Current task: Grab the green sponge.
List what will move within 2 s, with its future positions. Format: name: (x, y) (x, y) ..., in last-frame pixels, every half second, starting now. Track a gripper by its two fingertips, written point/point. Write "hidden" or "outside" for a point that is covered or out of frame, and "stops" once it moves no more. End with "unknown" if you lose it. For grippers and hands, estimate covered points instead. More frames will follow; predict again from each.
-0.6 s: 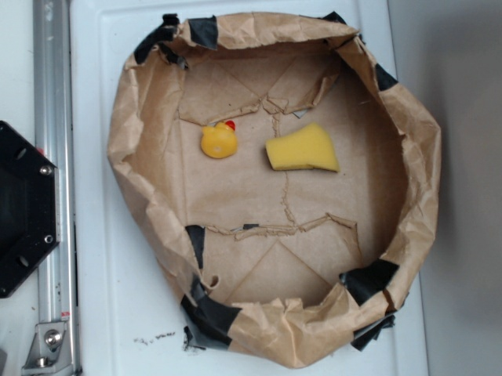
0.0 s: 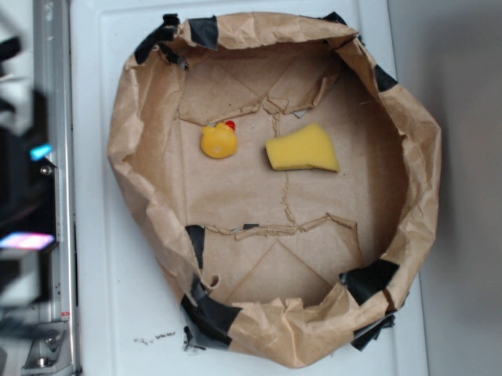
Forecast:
yellow-green sponge: (304, 150) (304, 150) (309, 154) (313, 159) (318, 157)
black robot gripper: (43, 151)/(43, 240) (211, 120)/(213, 192) (277, 125)/(275, 177) (310, 137)/(303, 172) (320, 136)/(309, 174)

